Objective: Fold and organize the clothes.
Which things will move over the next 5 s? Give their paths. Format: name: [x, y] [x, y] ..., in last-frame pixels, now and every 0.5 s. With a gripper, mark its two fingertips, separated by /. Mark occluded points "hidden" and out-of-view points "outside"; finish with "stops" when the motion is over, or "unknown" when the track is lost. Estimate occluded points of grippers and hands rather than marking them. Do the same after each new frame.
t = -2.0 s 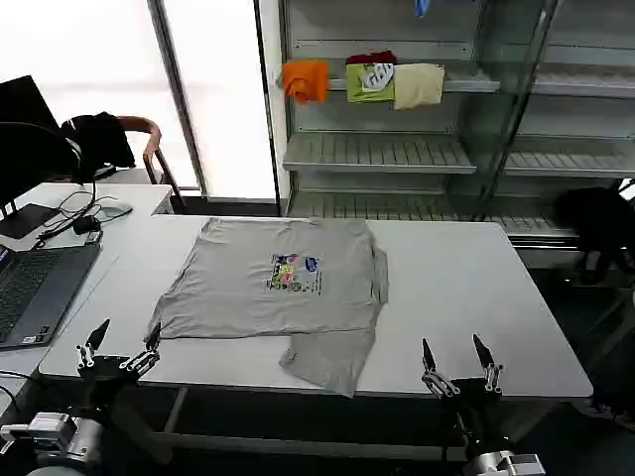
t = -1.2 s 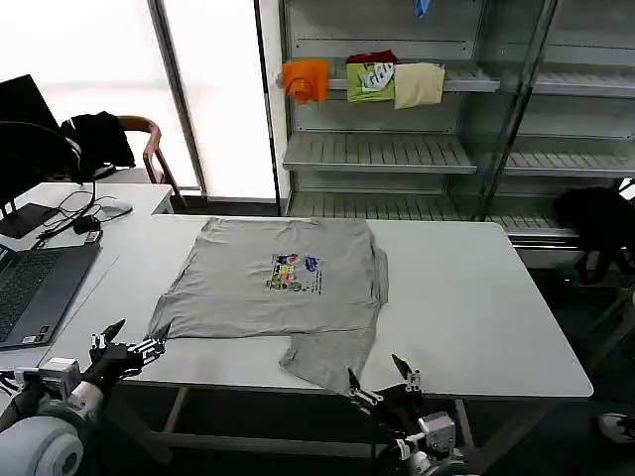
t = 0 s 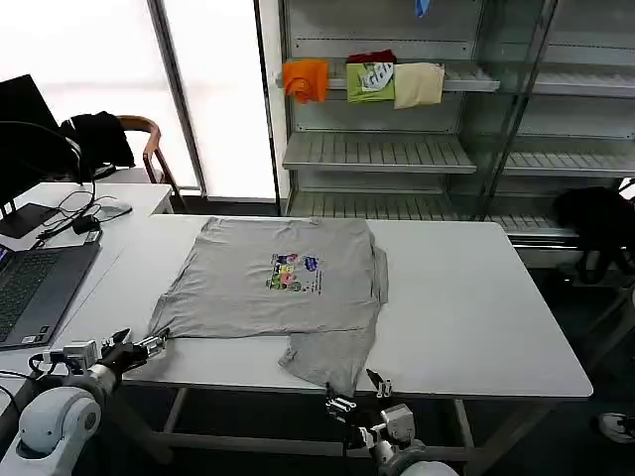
gray printed T-shirt: [283, 292] [282, 290] [282, 289] [281, 277] [281, 265] [281, 259] stops
robot's left gripper: [148, 329]/[154, 329] [157, 332]/[157, 332] [160, 321]/[160, 321] [158, 290]/[158, 290] [162, 262]/[162, 262] [172, 249]/[172, 249] [185, 250]/[186, 250] [172, 251]/[201, 248] [154, 250]/[186, 250] [135, 259]/[169, 259] [156, 271]/[187, 270]
robot's right gripper: [343, 375]/[344, 374] [341, 372]/[341, 372] [344, 359]/[344, 359] [348, 314]/[348, 314] [352, 265]/[352, 265] [358, 238]/[358, 238] [358, 241]/[358, 241] [353, 253]/[380, 243] [372, 249]/[401, 243] [367, 268]/[397, 261] [352, 283]/[381, 276]

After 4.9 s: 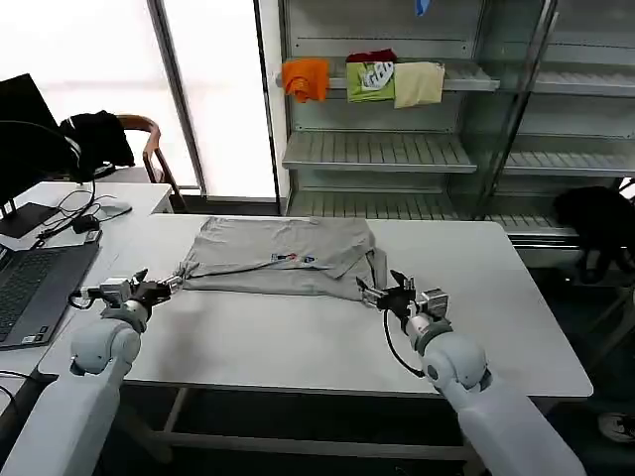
gray printed T-shirt: [283, 258] [283, 258] [282, 258] [282, 259] [283, 267] [285, 286] [289, 309] [290, 314] stops
robot's left gripper: [152, 269]/[184, 268] [159, 275]/[189, 272] [177, 280]/[178, 280] [181, 282]/[181, 282] [167, 279]/[167, 279] [153, 314]/[154, 314] [131, 342]/[170, 340] [134, 302]/[176, 302] [160, 256]/[196, 256] [172, 256]/[204, 257] [178, 259]/[208, 261]
robot's right gripper: [355, 280]/[384, 272] [347, 292]/[370, 286] [355, 294]/[355, 294] [357, 294]/[357, 294] [370, 294]/[370, 294] [380, 323]/[380, 323] [372, 356]/[403, 339] [384, 315]/[418, 301] [366, 253]/[395, 241] [359, 239]/[383, 228] [348, 243]/[370, 232]

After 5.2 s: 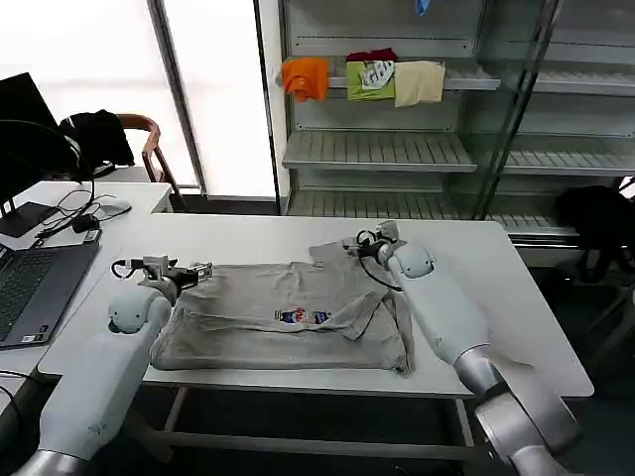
robot's left gripper: [181, 260]/[210, 263] [191, 266]/[197, 267] [199, 270]/[199, 271] [202, 268]/[202, 268] [199, 261]/[199, 261] [195, 256]/[195, 256] [192, 272]/[192, 272] [202, 275]/[203, 275] [210, 267]/[210, 267] stops
robot's right gripper: [345, 245]/[367, 233] [343, 249]/[357, 241] [354, 256]/[354, 256] [351, 254]/[351, 254] [349, 238]/[349, 238] [352, 223]/[352, 223] [365, 242]/[365, 242] [365, 231]/[388, 222] [359, 248]/[380, 241] [357, 253]/[357, 253] [356, 252]/[356, 252]

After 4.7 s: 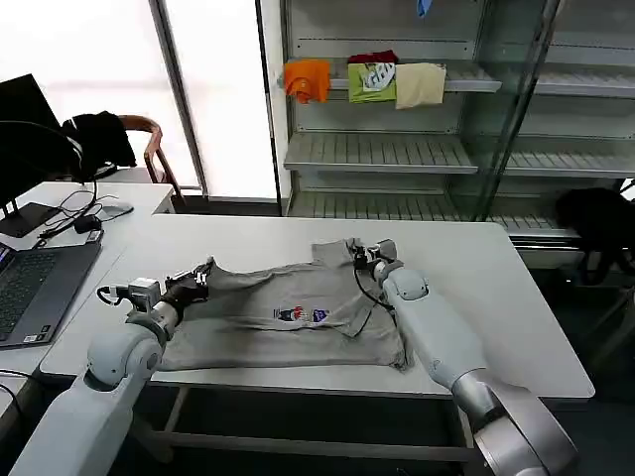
gray printed T-shirt: [291, 314] [290, 313] [288, 313] [287, 312] [285, 322] [285, 327] stops
robot's left gripper: [212, 264]/[212, 264] [206, 259]/[206, 259] [198, 262]/[198, 262] [184, 271]/[184, 271] [179, 281]/[179, 281] [186, 296]/[186, 296] [170, 302]/[202, 307] [165, 308]/[197, 317] [132, 268]/[169, 280] [158, 284]/[197, 287] [161, 310]/[196, 305]
robot's right gripper: [356, 255]/[356, 255] [356, 246]/[356, 246] [365, 221]/[365, 221] [364, 244]/[364, 244] [365, 268]/[365, 268] [372, 290]/[372, 290] [356, 314]/[387, 304] [379, 305]/[412, 299] [398, 265]/[435, 259] [407, 272]/[444, 264] [449, 285]/[486, 279]

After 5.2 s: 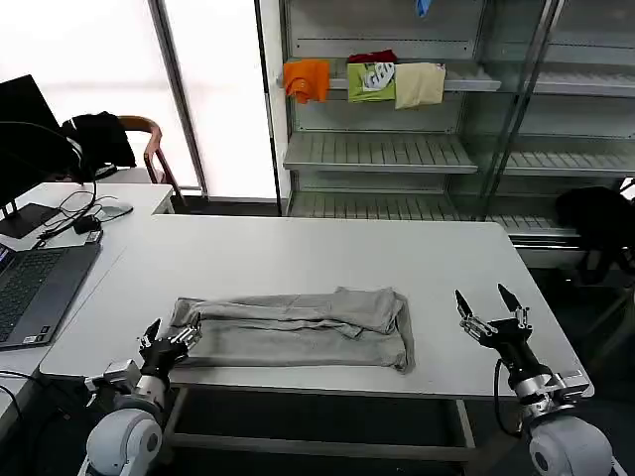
gray printed T-shirt: [286, 331] [286, 331] [288, 331] [290, 330] [240, 321] [191, 313] [207, 314] [222, 317] [229, 318] stops
robot's left gripper: [164, 318]/[198, 312] [170, 325]/[198, 316] [191, 323]/[191, 323] [197, 319]/[197, 319] [145, 296]/[145, 296] [86, 251]/[86, 251] [198, 264]/[198, 264] [257, 282]/[258, 282] [269, 287]/[270, 287] [257, 289]/[290, 296] [259, 272]/[294, 282]
robot's right gripper: [459, 289]/[496, 283] [465, 294]/[502, 288] [465, 292]/[501, 286] [465, 288]/[502, 283] [463, 283]/[500, 277] [459, 280]/[496, 274] [459, 279]/[496, 273] [455, 279]/[492, 273] [454, 280]/[491, 275] [454, 283]/[490, 277] [447, 283]/[483, 277]

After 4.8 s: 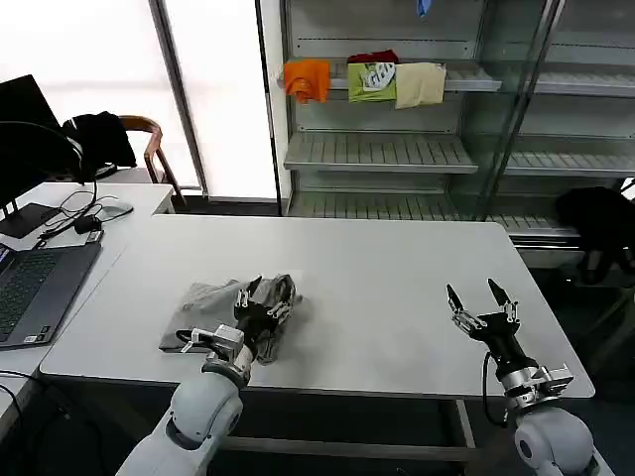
gray printed T-shirt: [230, 320] [231, 320] [231, 320] [232, 320] [233, 320] [229, 318] [206, 310] [182, 302] [178, 299] [192, 301] [192, 301]
robot's left gripper: [259, 281]/[293, 291] [221, 268]/[258, 275] [172, 294]/[205, 295] [176, 302]/[206, 298] [200, 307]/[200, 307] [196, 302]/[196, 302] [140, 271]/[140, 271] [138, 244]/[138, 244] [219, 282]/[247, 297] [266, 281]/[295, 301] [203, 244]/[241, 258]
robot's right gripper: [449, 283]/[485, 277] [451, 281]/[487, 276] [457, 281]/[493, 276] [455, 280]/[490, 276] [454, 280]/[489, 276] [450, 280]/[486, 275] [447, 277]/[482, 273] [448, 277]/[483, 273] [446, 280]/[481, 276] [433, 276]/[467, 271] [357, 266]/[388, 261]

